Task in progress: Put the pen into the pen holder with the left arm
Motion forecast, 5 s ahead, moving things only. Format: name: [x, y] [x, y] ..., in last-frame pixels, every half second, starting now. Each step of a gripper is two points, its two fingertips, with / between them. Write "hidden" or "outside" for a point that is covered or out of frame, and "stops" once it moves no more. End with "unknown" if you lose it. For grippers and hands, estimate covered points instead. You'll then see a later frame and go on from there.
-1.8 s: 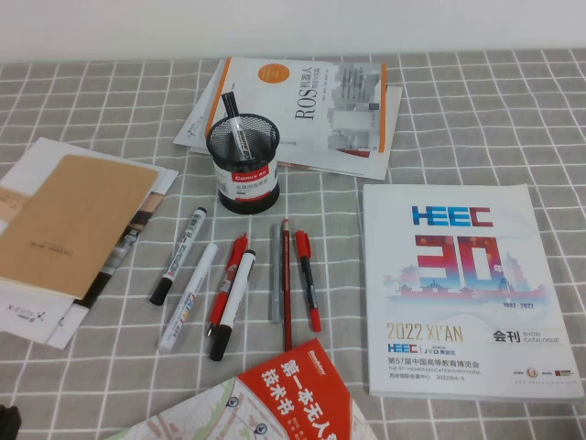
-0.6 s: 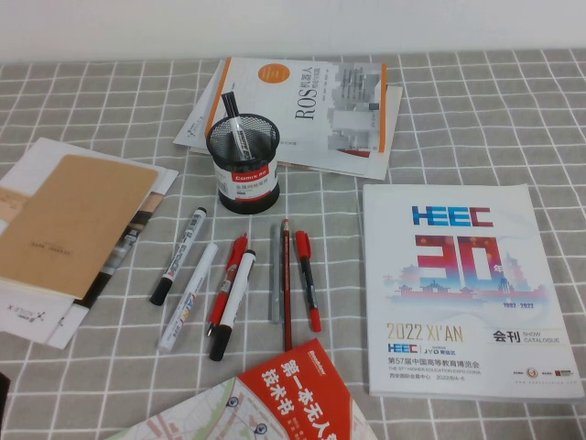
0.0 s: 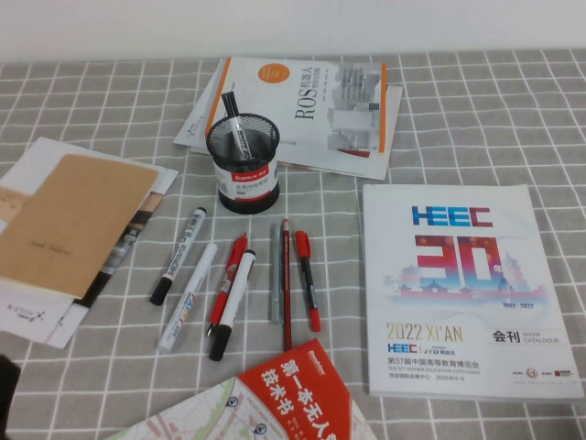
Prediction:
white marker with black cap: [179, 256] [179, 256] [179, 256] [179, 256] [179, 256] [175, 255] [170, 253] [168, 195] [195, 107] [179, 71] [192, 79]
robot's left gripper: [0, 369]/[0, 369] [82, 326]/[82, 326] [129, 247]/[129, 247] [170, 240]/[170, 240] [165, 246]/[184, 252] [169, 246]/[183, 252] [166, 252]/[180, 258] [155, 245]/[162, 249] [193, 109]/[202, 113] [177, 70]/[186, 73] [188, 77]/[198, 80]

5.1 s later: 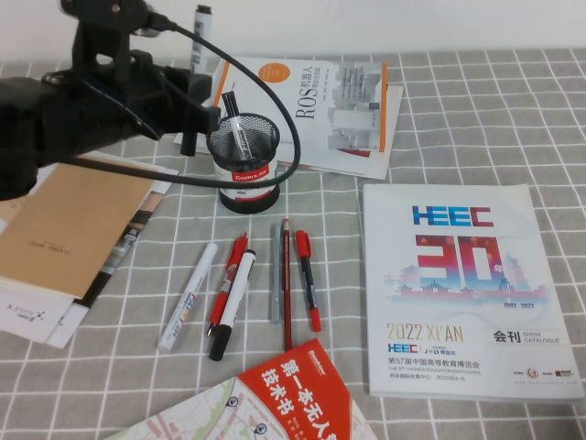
white marker with black cap: [195, 81] [205, 74] [215, 68] [221, 73] [223, 96] [232, 126] [239, 141] stops
robot's left gripper: [193, 79]/[203, 82] [201, 121]/[211, 124] [210, 46]/[221, 49] [209, 70]/[219, 71] [217, 92]/[226, 93] [213, 104]/[236, 105] [194, 50]/[199, 51] [79, 100]/[79, 100] [24, 167]/[24, 167] outside outside

